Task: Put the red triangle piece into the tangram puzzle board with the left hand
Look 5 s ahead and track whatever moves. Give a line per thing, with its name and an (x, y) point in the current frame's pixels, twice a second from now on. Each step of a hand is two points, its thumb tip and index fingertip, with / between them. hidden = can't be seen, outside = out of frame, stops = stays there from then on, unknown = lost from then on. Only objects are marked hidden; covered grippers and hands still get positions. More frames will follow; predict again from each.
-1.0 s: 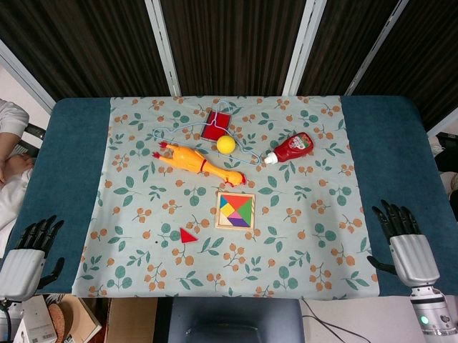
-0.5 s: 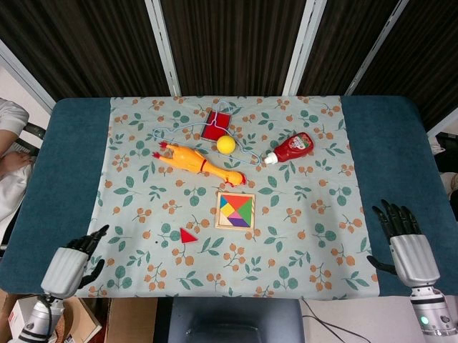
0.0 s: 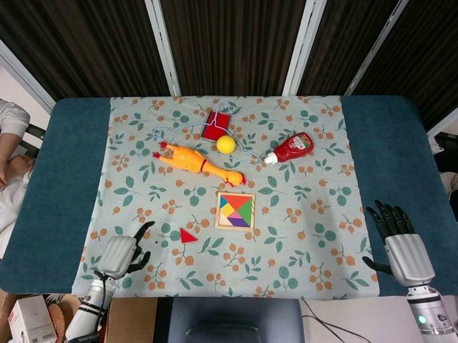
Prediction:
red triangle piece: (187, 237) (187, 237) (187, 237) (187, 237) (194, 234) (209, 227) (224, 223) stops
left robot hand: (149, 252)/(154, 222) (170, 249)/(176, 227) (180, 247)/(186, 228) (184, 244)/(189, 229) (191, 240)/(196, 228) (206, 234)/(212, 221) (221, 230)/(227, 217) stops
right robot hand: (363, 257)/(367, 207) (364, 258)/(369, 207) (366, 258)/(371, 207) (368, 258)/(373, 207) (369, 258)/(374, 207) (369, 259)/(375, 207) (372, 260)/(378, 208) (372, 261)/(378, 209) (373, 261)/(380, 208) stops

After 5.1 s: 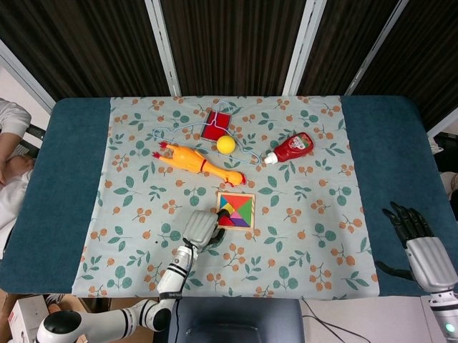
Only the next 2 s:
left robot hand: (223, 229)/(230, 217) (223, 230)/(229, 217) (222, 230)/(229, 217) (197, 233)/(203, 212) (104, 239)/(102, 206)
right robot hand: (376, 262)/(383, 209) (377, 262)/(384, 209) (377, 262)/(384, 209) (376, 263)/(382, 210) (366, 266)/(369, 214)

